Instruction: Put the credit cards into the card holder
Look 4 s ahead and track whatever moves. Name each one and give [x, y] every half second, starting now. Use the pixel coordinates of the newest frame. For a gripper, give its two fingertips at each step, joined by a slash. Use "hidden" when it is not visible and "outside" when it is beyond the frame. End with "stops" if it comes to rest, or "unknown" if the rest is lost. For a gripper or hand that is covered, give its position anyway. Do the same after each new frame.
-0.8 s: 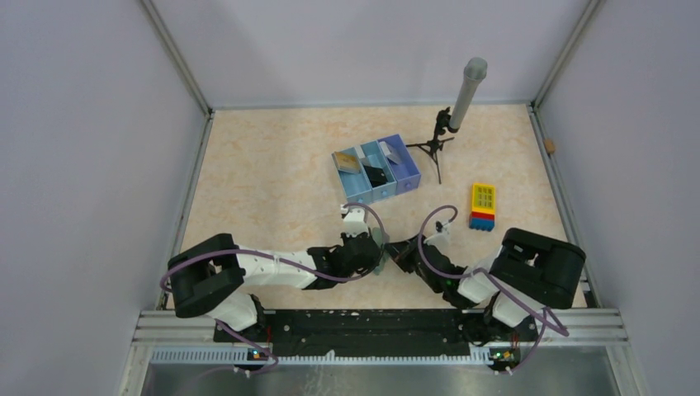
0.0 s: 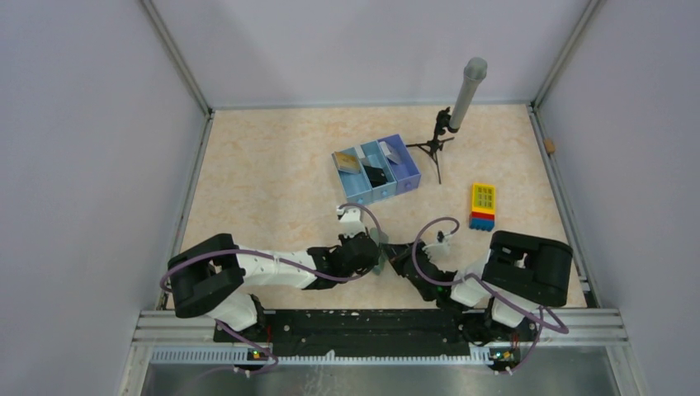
robot's left gripper: [374, 249]/[376, 249] [373, 249]/[374, 249] [373, 249]/[374, 249] [373, 249]/[375, 249] [374, 248]/[376, 248] [373, 249]/[375, 249] [373, 247]/[376, 246] [338, 246]/[366, 240] [266, 203]/[293, 189]
robot's right gripper: [382, 246]/[382, 246] [381, 246]/[381, 246] [380, 246]/[380, 246] [380, 247]/[380, 247] [381, 247]/[381, 247] [381, 248]/[381, 248] [394, 258]/[402, 262] [424, 223]/[446, 232] [462, 201]/[491, 211]

